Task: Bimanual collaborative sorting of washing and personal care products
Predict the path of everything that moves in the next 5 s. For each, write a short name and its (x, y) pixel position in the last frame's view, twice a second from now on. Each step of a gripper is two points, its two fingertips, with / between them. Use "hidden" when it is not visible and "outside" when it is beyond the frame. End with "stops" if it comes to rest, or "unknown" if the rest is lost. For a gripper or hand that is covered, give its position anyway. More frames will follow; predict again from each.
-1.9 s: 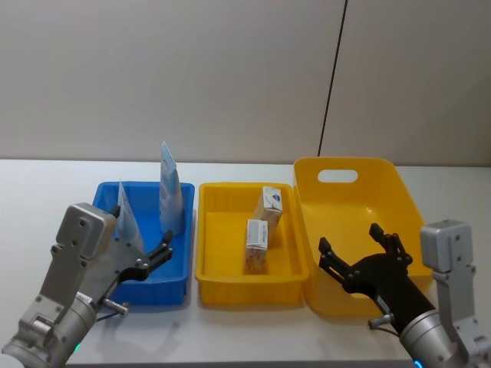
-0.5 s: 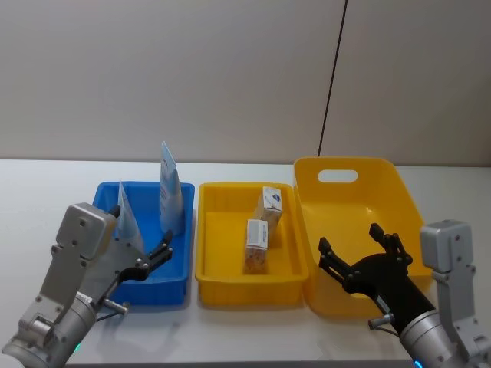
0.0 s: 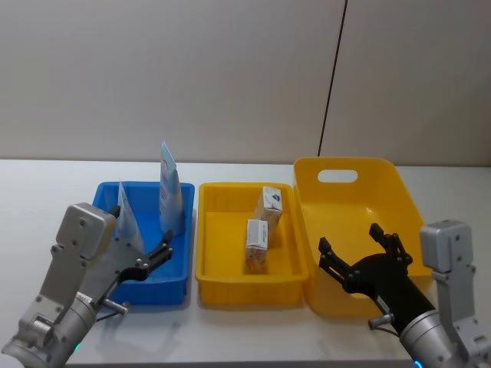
light blue and white tube with red logo: (130, 235) (130, 235) (130, 235) (130, 235) (130, 235) (130, 235) (130, 235) (129, 234) (127, 232) (129, 219) (145, 191)
robot's left gripper: (119, 209)/(168, 233) (119, 207)/(168, 232) (107, 212)/(157, 233) (98, 223)/(148, 238) (105, 219)/(152, 231) (100, 221)/(145, 231) (104, 218)/(148, 226) (107, 218)/(147, 224) (118, 219)/(137, 222) (123, 210)/(137, 213) (138, 173)/(150, 176)

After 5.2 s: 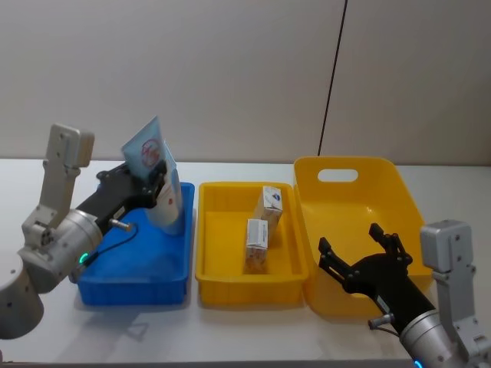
light blue and white tube with red logo: (155, 176) (188, 171) (213, 188) (219, 193) (221, 195) (221, 195) (221, 195) (221, 195) (218, 195) (221, 195) (242, 191)
robot's left gripper: (150, 159)/(163, 163) (191, 158)/(202, 163) (214, 177)/(225, 182) (220, 182)/(230, 187) (222, 184)/(232, 189) stops
robot's right gripper: (322, 240)/(371, 225) (322, 240)/(371, 225) (322, 240)/(371, 225) (314, 246)/(363, 228) (283, 259)/(329, 233) (249, 256)/(294, 225) (223, 245)/(266, 213) (201, 235)/(241, 203) (202, 225)/(226, 205) (210, 220)/(226, 207) (250, 204)/(263, 195)

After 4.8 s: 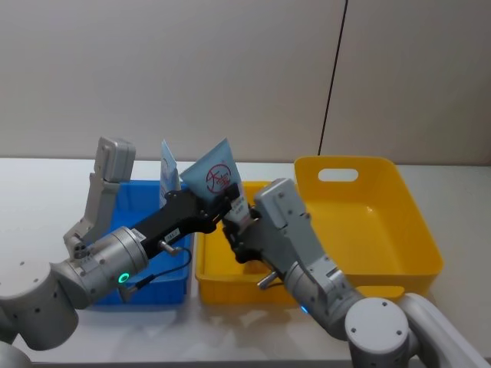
light blue and white tube with red logo: (224, 195) (262, 184) (278, 176) (333, 144) (394, 146) (411, 160) (402, 175) (377, 204) (348, 235) (337, 248) (337, 248)
robot's left gripper: (225, 184)/(235, 189) (218, 180)/(240, 192) (211, 178)/(246, 195) stops
robot's right gripper: (228, 212)/(243, 202) (260, 201)/(270, 196) (274, 188)/(284, 184) (329, 158)/(339, 155) (387, 162)/(397, 161) (399, 180)/(409, 180) (388, 195)/(399, 195) (372, 198)/(406, 199) (362, 199)/(413, 200) (344, 192)/(394, 192) (313, 206)/(362, 199)

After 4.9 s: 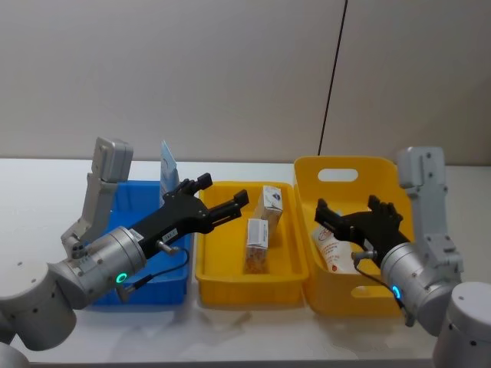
robot's right gripper: (318, 202)/(367, 197) (288, 228)/(335, 213) (268, 247)/(315, 229) (252, 258)/(299, 241) (241, 259)/(288, 242) (239, 254)/(285, 241) (238, 254)/(284, 242) (238, 254)/(282, 242) (238, 254)/(282, 241) (247, 251)/(275, 242) (253, 248)/(268, 243)

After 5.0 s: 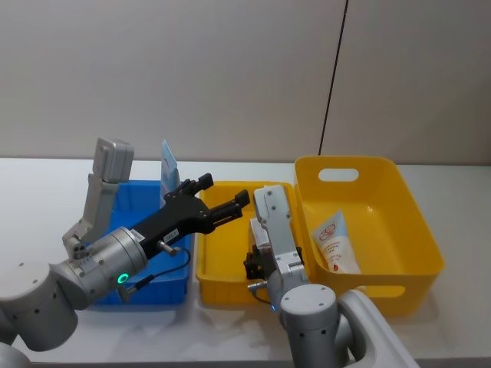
pink patterned carton with white top: (263, 244) (289, 213) (315, 181) (341, 150) (367, 164) (389, 181) (393, 206) (388, 224) (384, 235) stops
robot's right gripper: (253, 248)/(268, 243) (249, 218)/(263, 215) (277, 176)/(292, 175) (337, 146)/(352, 147) (371, 152)/(387, 154) (388, 174)/(403, 175) (390, 197)/(405, 198) (386, 204)/(410, 205) (375, 206)/(421, 207) (370, 193)/(418, 197) (368, 180)/(415, 186)

